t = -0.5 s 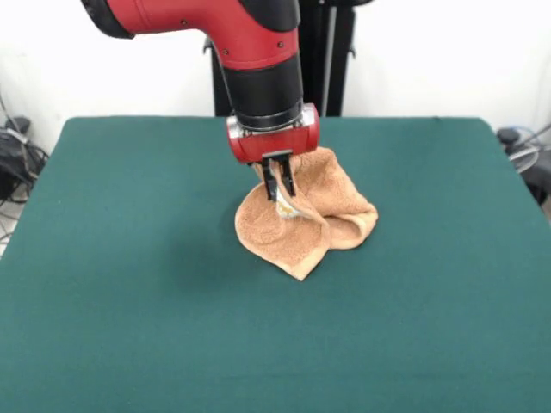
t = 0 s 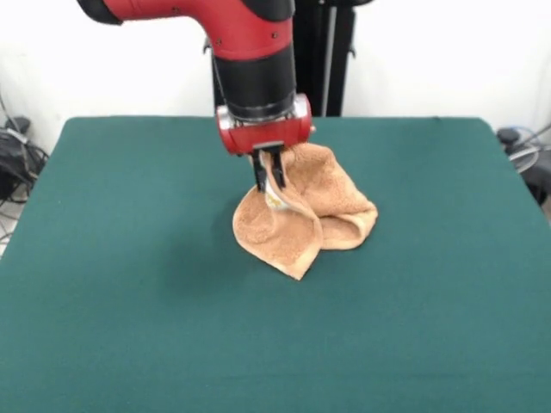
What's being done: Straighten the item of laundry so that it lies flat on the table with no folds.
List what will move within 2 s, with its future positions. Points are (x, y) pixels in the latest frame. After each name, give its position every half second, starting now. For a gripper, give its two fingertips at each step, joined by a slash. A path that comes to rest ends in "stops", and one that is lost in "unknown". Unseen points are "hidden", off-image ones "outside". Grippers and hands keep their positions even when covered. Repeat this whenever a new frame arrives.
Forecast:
orange towel: (301, 208) (253, 157) (224, 120) (202, 99) (188, 85)
robot gripper: (262, 191)/(282, 187) (230, 103)/(251, 100) (206, 31)/(231, 28) outside outside

